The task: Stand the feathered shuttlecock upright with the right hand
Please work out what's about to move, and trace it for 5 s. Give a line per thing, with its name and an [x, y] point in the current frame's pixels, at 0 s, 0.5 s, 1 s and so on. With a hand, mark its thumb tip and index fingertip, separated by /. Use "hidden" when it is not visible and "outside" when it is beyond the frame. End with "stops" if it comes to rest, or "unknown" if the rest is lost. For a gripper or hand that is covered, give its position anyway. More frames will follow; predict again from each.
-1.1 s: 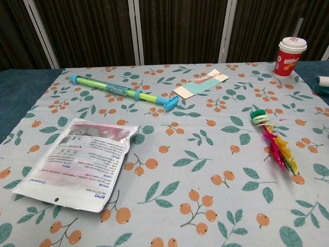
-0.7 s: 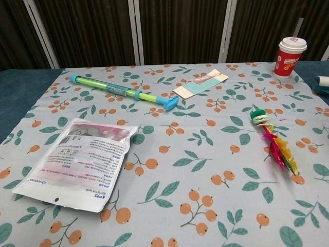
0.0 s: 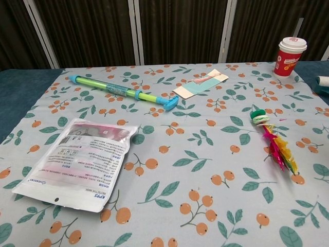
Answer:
colorful feathered shuttlecock: [274, 142] [274, 142] [276, 141] [282, 140] [282, 140] [283, 139] [282, 139] [281, 136] [277, 129] [276, 121] [277, 111]
right five-fingered robot hand: outside [318, 145]/[285, 121] [293, 167]/[268, 151] [295, 166]/[273, 151] [293, 164]/[281, 154] [290, 161]/[286, 157] [290, 159]/[288, 157] [289, 153]/[287, 151] [286, 136]/[285, 134] [286, 115]/[285, 113] [288, 93]/[286, 91]

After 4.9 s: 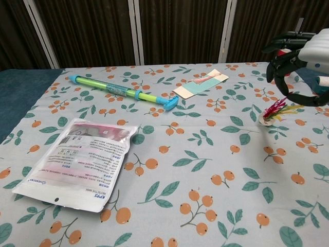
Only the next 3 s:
colorful feathered shuttlecock: [277, 112] [275, 106] [275, 103] [279, 99] [292, 94] [301, 97] [304, 100]
right five-fingered robot hand: [288, 96]/[286, 94] [287, 80]/[286, 77] [291, 75]/[287, 72] [300, 69]/[295, 65] [313, 62]/[305, 56] [319, 63]/[296, 51] outside

